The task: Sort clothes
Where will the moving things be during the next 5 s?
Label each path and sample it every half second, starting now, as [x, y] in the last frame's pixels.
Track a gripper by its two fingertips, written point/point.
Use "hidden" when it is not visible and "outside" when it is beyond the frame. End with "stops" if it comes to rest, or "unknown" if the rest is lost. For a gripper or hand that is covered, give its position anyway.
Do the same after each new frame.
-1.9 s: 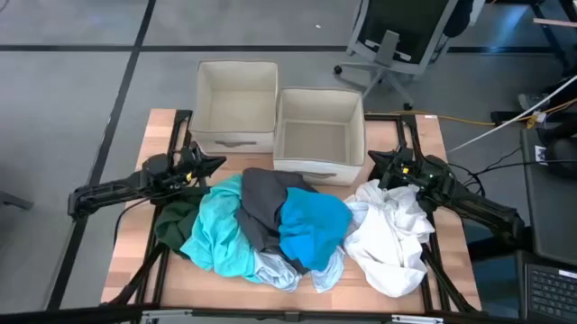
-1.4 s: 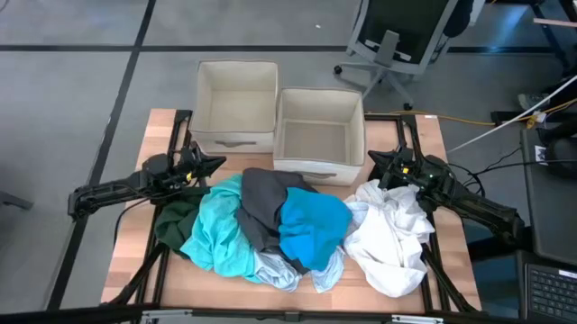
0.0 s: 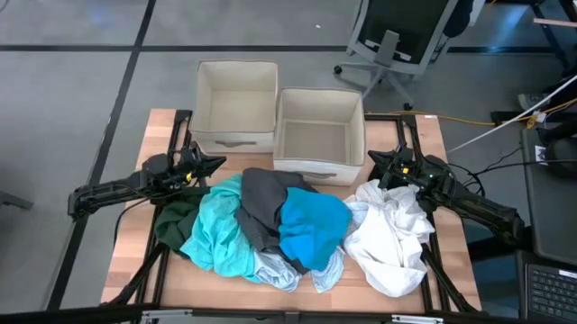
robot's right gripper: [368, 153]/[368, 152] [368, 153]/[368, 152] [373, 152]/[373, 152] [383, 142]/[383, 142] [366, 166]/[366, 165] [370, 202]/[370, 202] [380, 219]/[381, 218] [385, 217]/[397, 206] [381, 221]/[395, 208] [375, 224]/[386, 214] [375, 220]/[381, 215]

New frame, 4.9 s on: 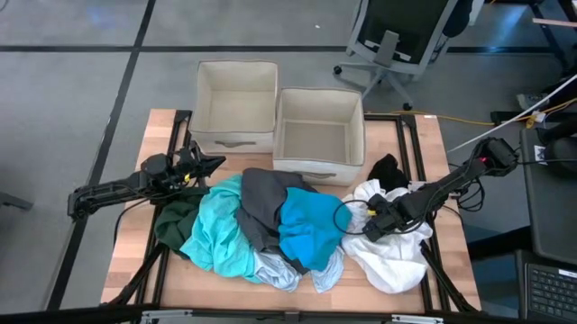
white shirt: [389, 236] [389, 235] [387, 233] [380, 223] [371, 199] [362, 168] [353, 138] [351, 93] [333, 79] [319, 104] [318, 121]
robot's right gripper: [375, 221]/[382, 216] [378, 218]/[379, 217] [379, 215]/[380, 213] [375, 209]/[376, 208] [372, 195]/[374, 194] [369, 168]/[370, 166] [369, 125]/[371, 123] [370, 66]/[373, 64] [350, 43]/[352, 41] [322, 87]/[324, 85] [322, 112]/[323, 110]

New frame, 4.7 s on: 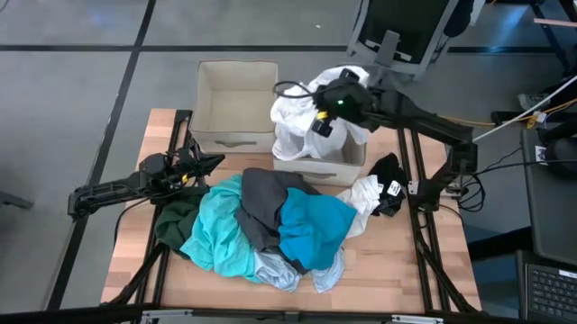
white shirt: [317, 118] [318, 123] [319, 129] stops
robot's right gripper: [321, 98]/[322, 95] [319, 121]/[320, 120] [315, 129]/[317, 125] [310, 133]/[316, 124] [311, 135]/[317, 120] [331, 174]/[335, 157] [349, 196]/[354, 178] [360, 197]/[368, 180] [367, 204]/[374, 191] [365, 214]/[372, 202] [366, 217]/[373, 205]

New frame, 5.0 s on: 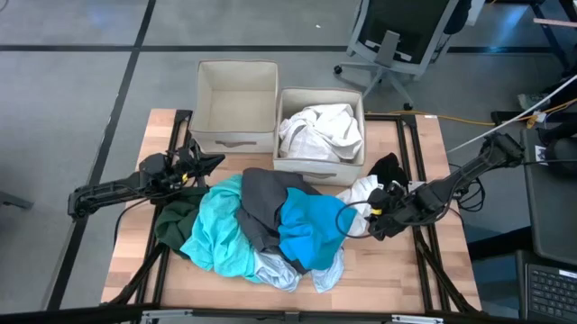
white socks: [360, 202] [360, 202] [360, 202] [360, 202] [361, 201] [360, 197] [355, 183] [346, 163] [334, 135] [324, 123] [322, 125]
robot's right gripper: [366, 217]/[373, 205] [359, 211]/[364, 197] [359, 213]/[363, 200] [360, 208]/[361, 207] [364, 206]/[364, 206] [368, 201]/[368, 200] [369, 190]/[369, 189] [363, 162]/[363, 161] [344, 127]/[345, 126] [335, 121]/[335, 120] [325, 133]/[330, 127]

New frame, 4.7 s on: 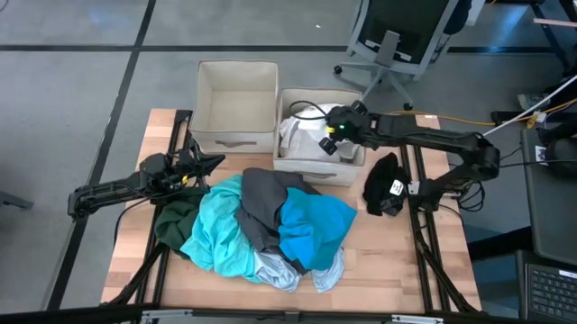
black socks: [387, 184] [387, 184] [387, 184] [387, 184] [387, 184] [387, 184] [386, 185] [384, 185] [381, 195] [379, 204] [368, 201]
robot's right gripper: [331, 124]/[333, 122] [327, 134]/[335, 124] [348, 147]/[359, 134] [384, 160]/[397, 150] [392, 182]/[406, 175] [382, 184]/[396, 177] [382, 190]/[395, 183] [380, 194]/[389, 189] [383, 197]/[384, 196] [382, 208]/[382, 207] [376, 201]/[377, 201]

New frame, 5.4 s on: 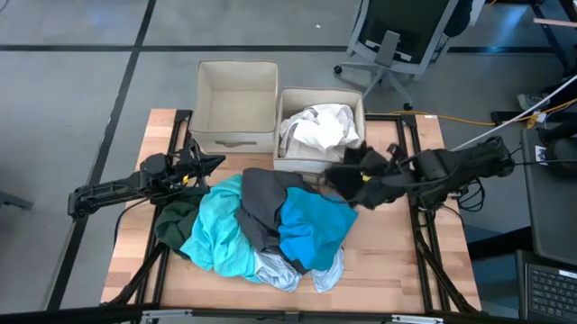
black socks: [352, 176] [333, 140] [324, 135] [316, 130] stops
robot's right gripper: [363, 173]/[364, 172] [345, 134]/[346, 133] [340, 112]/[340, 111] [324, 124]/[325, 123] [319, 132]/[322, 129] [316, 129]/[326, 117] [320, 140]/[329, 124] [319, 203]/[321, 183] [306, 237]/[306, 217] [301, 234]/[301, 220] [301, 220]/[301, 219]

